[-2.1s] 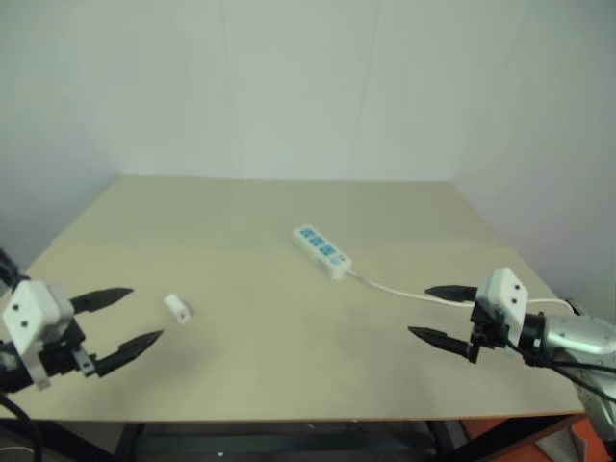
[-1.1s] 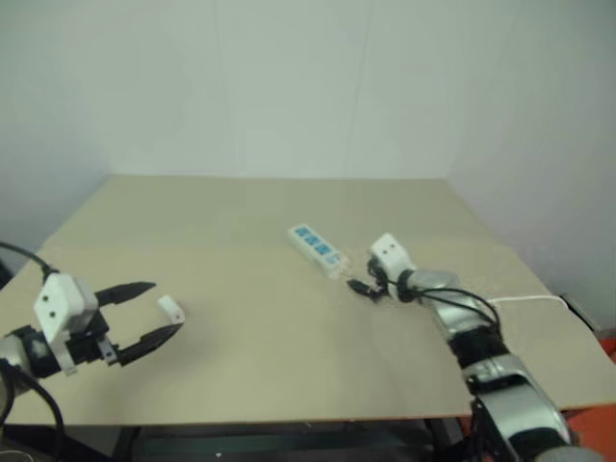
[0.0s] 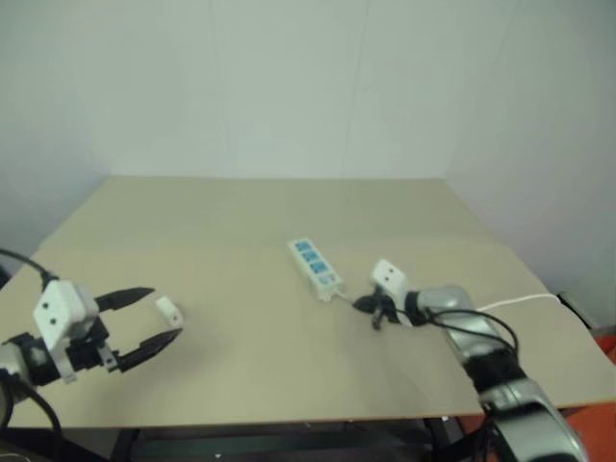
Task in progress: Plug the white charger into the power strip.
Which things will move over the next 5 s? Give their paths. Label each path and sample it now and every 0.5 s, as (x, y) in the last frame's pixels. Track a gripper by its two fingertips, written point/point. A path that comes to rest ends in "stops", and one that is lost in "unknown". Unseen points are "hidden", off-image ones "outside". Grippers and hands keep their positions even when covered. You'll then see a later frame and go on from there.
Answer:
white power strip with blue sockets: (315, 269) (306, 306) (299, 324) (299, 324) (299, 324) (296, 324) (291, 322) (273, 324) (258, 328) (256, 333) (257, 336)
small white charger: (169, 311) (171, 310) (172, 309) (172, 309) (172, 309) (171, 309) (167, 313) (152, 320) (151, 319) (154, 317) (157, 315)
left gripper: (155, 290)/(183, 328) (160, 286)/(187, 326) (164, 284)/(189, 325) (168, 284)/(190, 326) (173, 288)/(192, 331) (173, 290)/(192, 333) (173, 290)/(192, 333) (176, 287)/(194, 331) (159, 287)/(168, 333) (151, 269)/(140, 313) (161, 268)/(129, 303)
right gripper: (355, 301)/(351, 305) (364, 320)/(357, 343) (350, 322)/(336, 356) (323, 318)/(303, 349) (323, 318)/(304, 346) (325, 323)/(304, 352) (321, 320)/(300, 350) (306, 320)/(288, 348) (295, 316)/(280, 348) stops

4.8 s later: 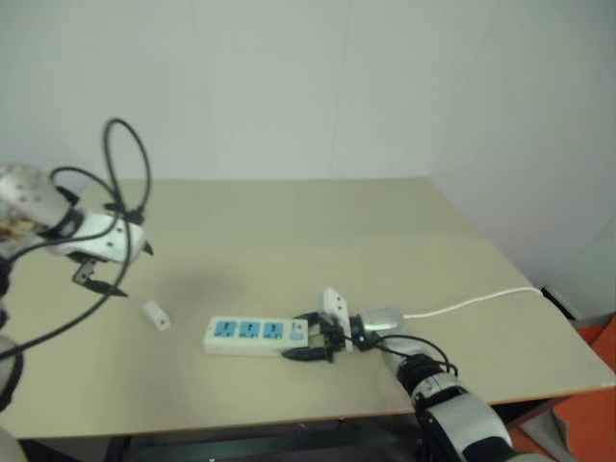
small white charger: (156, 316) (157, 315) (159, 315) hidden hidden hidden hidden (218, 272) (242, 232) (265, 258) (277, 295)
left gripper: (153, 255)/(129, 295) (172, 288)/(128, 315) (174, 307)/(126, 329) (178, 310)/(135, 331) (184, 308)/(145, 328) (182, 308)/(152, 324) (176, 309)/(159, 318) (222, 277)/(212, 291) (251, 218)/(254, 235) (269, 240)/(277, 255) (282, 276)/(289, 290)

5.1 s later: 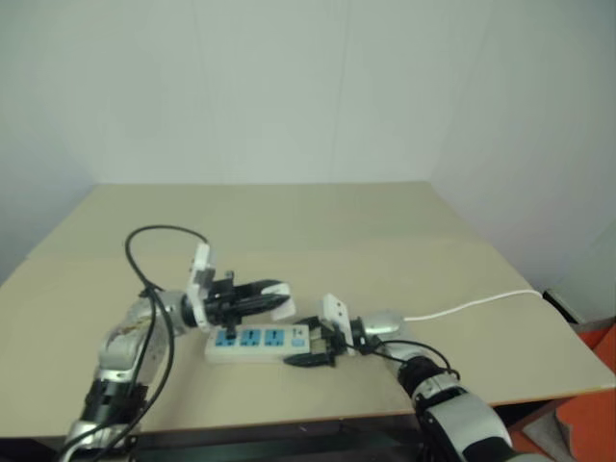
small white charger: (279, 302) (276, 330) (274, 328) (272, 326) (270, 326) (271, 331) (273, 334) (273, 336) (272, 337) (272, 337) (281, 334)
left gripper: (284, 283)/(291, 296) (284, 314)/(290, 329) (282, 311)/(287, 327) (280, 309)/(284, 325) (279, 310)/(283, 326) (280, 315)/(283, 331) (283, 319)/(285, 335) (282, 322)/(284, 338) (272, 325)/(273, 358) (265, 298)/(255, 341) (254, 295)/(249, 339)
right gripper: (292, 323)/(283, 361) (292, 323)/(283, 361) (292, 323)/(283, 361) (292, 323)/(283, 361) (292, 323)/(283, 361) (292, 324)/(283, 361) (292, 324)/(283, 362) (292, 324)/(283, 362) (292, 325)/(282, 363) (290, 324)/(282, 366) (315, 324)/(312, 362)

